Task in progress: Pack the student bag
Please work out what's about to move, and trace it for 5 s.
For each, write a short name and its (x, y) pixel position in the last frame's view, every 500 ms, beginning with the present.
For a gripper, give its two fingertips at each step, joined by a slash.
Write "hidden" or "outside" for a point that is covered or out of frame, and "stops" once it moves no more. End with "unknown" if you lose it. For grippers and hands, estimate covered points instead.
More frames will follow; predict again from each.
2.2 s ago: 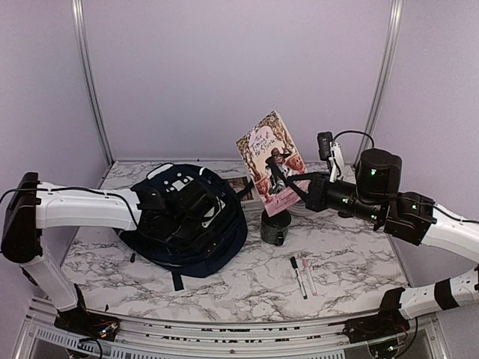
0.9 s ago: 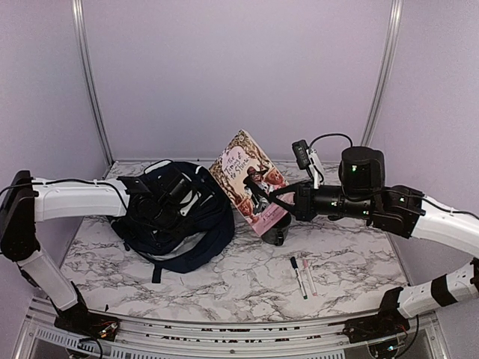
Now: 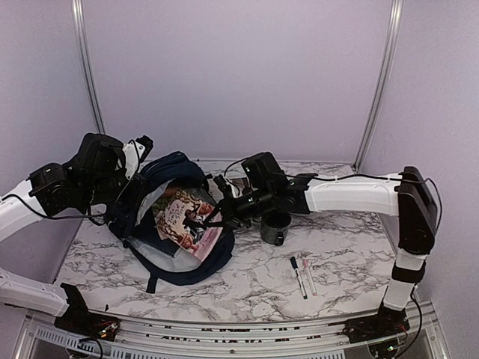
pink illustrated paperback book: (188, 226) (169, 207) (178, 217) (180, 221) (180, 221) (177, 219) (176, 217) (174, 216) (174, 215) hidden hidden
white book with coffee cup cover: (237, 191) hidden (237, 191) (237, 191) (237, 191) (232, 192) (234, 184) (252, 150) (239, 176) (194, 217) (172, 212)
robot's left gripper: (146, 181)/(147, 182) (142, 181)/(143, 182) (142, 186)/(143, 187) (149, 189)/(151, 190) (155, 194)/(157, 195) (159, 199)/(160, 200) (155, 195)/(156, 196) (144, 185)/(145, 186) (138, 181)/(139, 182) (136, 182)/(137, 183) (136, 185)/(138, 186)
robot's right gripper: (206, 224)/(207, 225) (178, 199)/(182, 202) (191, 197)/(211, 198) (268, 177)/(282, 181) (256, 187)/(263, 190) (254, 191)/(254, 191) (255, 180)/(255, 181) (272, 143)/(273, 143) (276, 152)/(276, 152) (212, 214)/(213, 214) (196, 197)/(196, 197)

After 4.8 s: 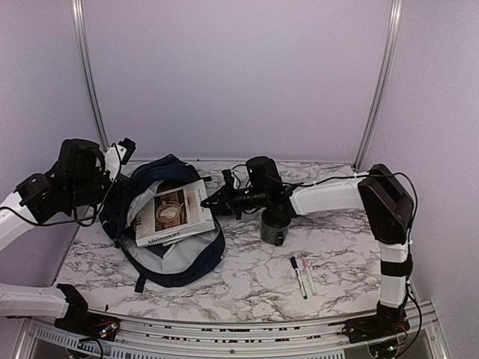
navy blue backpack: (162, 221) (162, 221) (161, 220) (161, 220) (165, 218) (170, 219) (174, 225) (172, 225) (172, 221) (170, 212) (170, 210)
pink illustrated paperback book: hidden hidden (177, 216) (177, 216) (186, 214) (194, 214) hidden hidden hidden hidden hidden
white book with coffee cup cover: (174, 213) (167, 209) (161, 205) (160, 204) (168, 209) (176, 211) hidden hidden hidden hidden hidden
robot's left gripper: (135, 184)/(136, 184) (138, 186)/(139, 187) (139, 186)/(140, 186) (139, 185)/(140, 186) (146, 189)/(147, 189) (165, 193)/(166, 194) (166, 179)/(190, 194) (123, 206)/(148, 198) (105, 234)/(125, 217) (124, 233)/(132, 225) (146, 230)/(159, 233)
robot's right gripper: (203, 204)/(203, 204) (173, 201)/(174, 202) (173, 201)/(188, 202) (212, 217)/(232, 214) (223, 222)/(223, 222) (223, 194)/(224, 194) (231, 175)/(241, 177) (226, 244)/(241, 240) (217, 249)/(231, 247) (230, 203)/(243, 203) (206, 258)/(216, 255)

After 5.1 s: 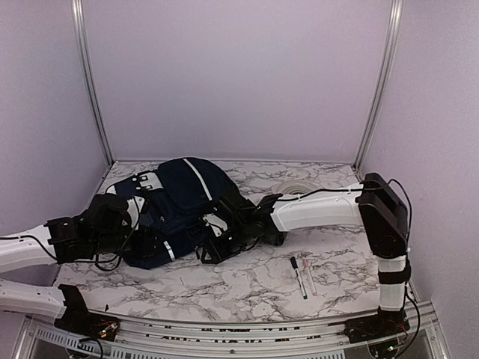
robot's left gripper: (152, 233)/(166, 238) (167, 245)/(184, 256) (174, 249)/(188, 257) (148, 248)/(170, 255) (161, 250)/(161, 250) (175, 248)/(175, 248) (178, 244)/(178, 244) (177, 242)/(177, 242) stops
robot's right gripper: (203, 261)/(213, 257) (204, 264)/(214, 261) (208, 255)/(218, 252) (209, 253)/(219, 249) (210, 255)/(219, 252) (189, 249)/(199, 246) (190, 247)/(199, 244) (193, 242)/(194, 242) (194, 241)/(198, 239) (186, 244)/(194, 240) (190, 239)/(191, 239)

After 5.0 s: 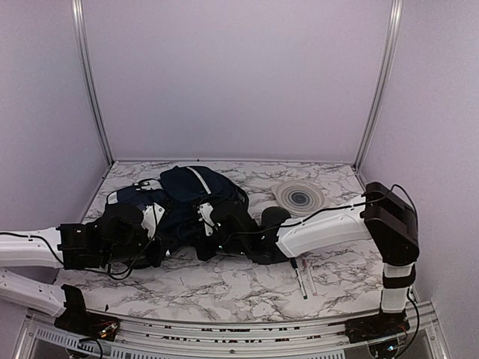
navy blue backpack: (174, 215) (170, 214) (168, 212) (163, 218) (162, 218) (165, 219) (167, 220) (171, 224) (175, 230) (176, 230) (181, 226)
robot's left gripper: (176, 240)/(176, 240) (168, 238)/(168, 238) (133, 229)/(135, 229) (164, 224)/(175, 234) (193, 242)/(199, 255) (199, 244)/(199, 244) (180, 245)/(181, 245) (159, 240)/(160, 242) (135, 236)/(150, 237) (130, 228)/(147, 220) (146, 200)/(156, 200)
robot's right gripper: (190, 239)/(191, 239) (225, 227)/(225, 227) (226, 230)/(227, 230) (211, 251)/(212, 251) (211, 252)/(211, 252) (215, 245)/(216, 244) (237, 227)/(238, 226) (236, 215)/(236, 215) (232, 236)/(233, 236) (211, 264)/(212, 263) (192, 276)/(192, 276)

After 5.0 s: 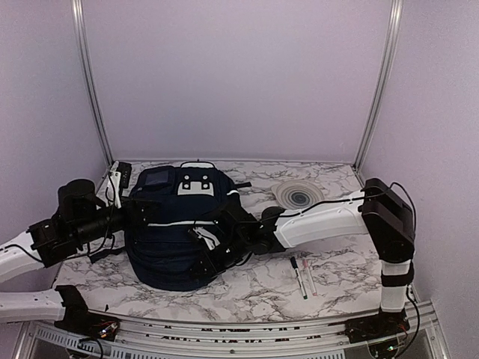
robot's left gripper: (151, 203)/(160, 204) (180, 255)/(188, 270) (191, 257)/(202, 276) (191, 248)/(201, 265) (197, 256)/(203, 281) (193, 251)/(198, 271) (192, 246)/(197, 263) (196, 255)/(196, 255) (189, 248)/(189, 248) (163, 236)/(163, 236) (161, 238)/(161, 238)
robot's right gripper: (192, 276)/(193, 275) (200, 272)/(200, 272) (210, 266)/(211, 266) (212, 262)/(213, 262) (214, 264)/(215, 264) (214, 264)/(215, 264) (214, 264)/(215, 264) (218, 262)/(219, 262) (243, 236)/(244, 236) (243, 211)/(243, 211) (242, 204)/(243, 204)

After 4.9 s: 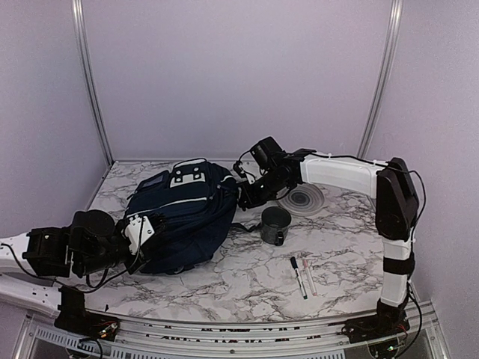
navy blue backpack: (180, 218) (182, 221) (185, 227) (185, 227) (184, 227) (181, 229) (178, 233) (174, 237) (171, 237) (169, 234) (174, 235)
robot's left gripper: (160, 238)/(160, 238) (168, 247)/(171, 256) (149, 195)/(174, 214) (121, 218)/(147, 214) (142, 226)/(147, 224) (136, 231)/(137, 231) (126, 233)/(127, 233) (125, 232)/(127, 231) (125, 231)/(126, 230) (129, 227)/(130, 227) (163, 252)/(168, 259)
robot's right gripper: (242, 204)/(243, 204) (244, 202)/(252, 200) (218, 198)/(227, 196) (213, 217)/(225, 216) (216, 217)/(217, 217) (217, 212)/(220, 211) (217, 209)/(222, 205) (209, 249)/(213, 236) (212, 243)/(212, 242) (216, 211)/(217, 210) (217, 184)/(218, 183)

